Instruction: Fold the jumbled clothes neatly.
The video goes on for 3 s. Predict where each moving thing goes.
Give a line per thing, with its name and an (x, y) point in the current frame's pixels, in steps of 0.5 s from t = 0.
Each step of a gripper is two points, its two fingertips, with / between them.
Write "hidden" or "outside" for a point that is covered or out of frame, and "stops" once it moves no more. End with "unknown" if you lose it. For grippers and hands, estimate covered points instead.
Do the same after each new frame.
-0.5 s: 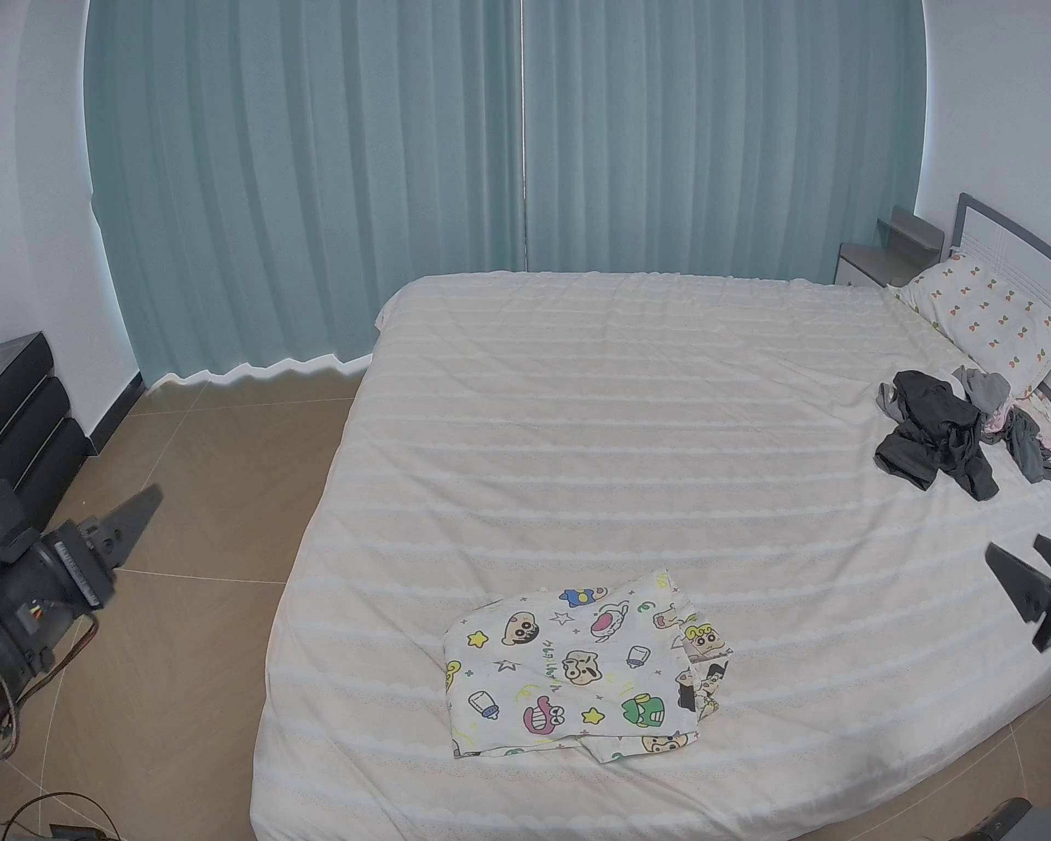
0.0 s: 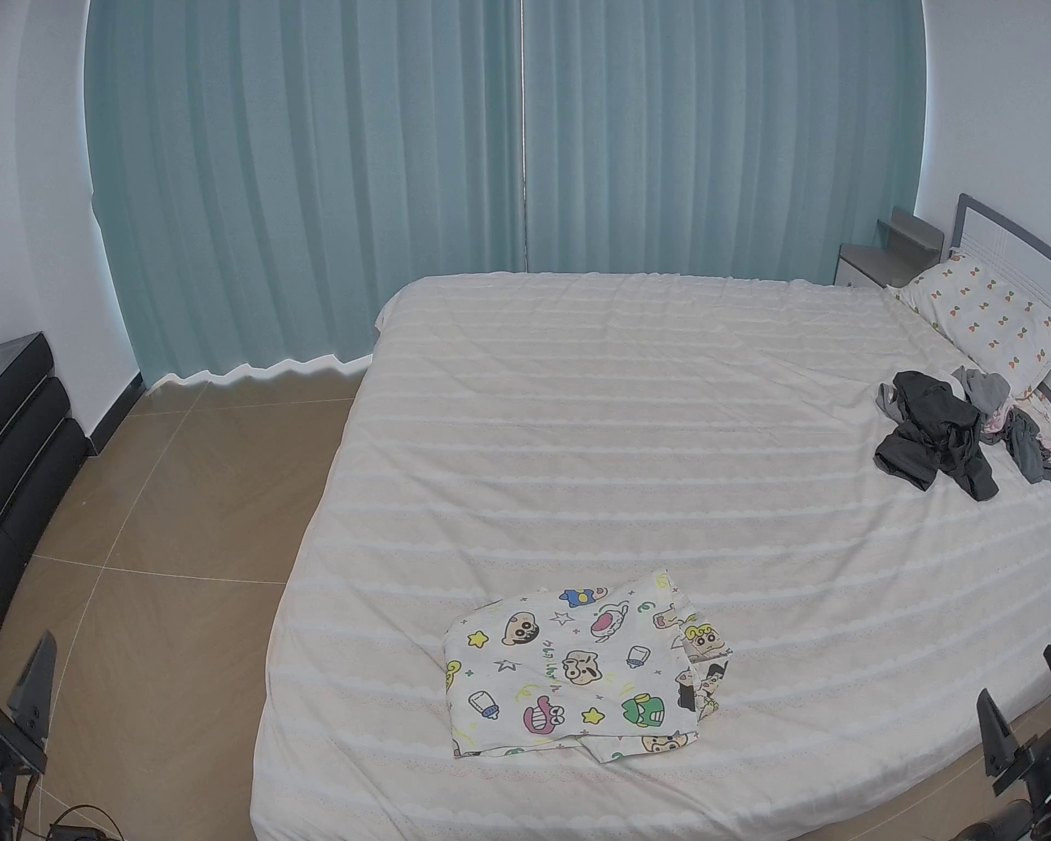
robot's left gripper: outside/(48, 645) (18, 687)/(83, 700) (54, 689)/(136, 739) (90, 708)/(171, 776) (62, 698)/(140, 753) (23, 689)/(91, 713) (24, 690)/(92, 714)
robot's right gripper: (980, 696)/(1042, 652) (960, 726)/(1018, 680) (982, 704)/outside (941, 751)/(1010, 684) (960, 730)/(1030, 665) (979, 708)/(1037, 678) (978, 709)/(1036, 676)

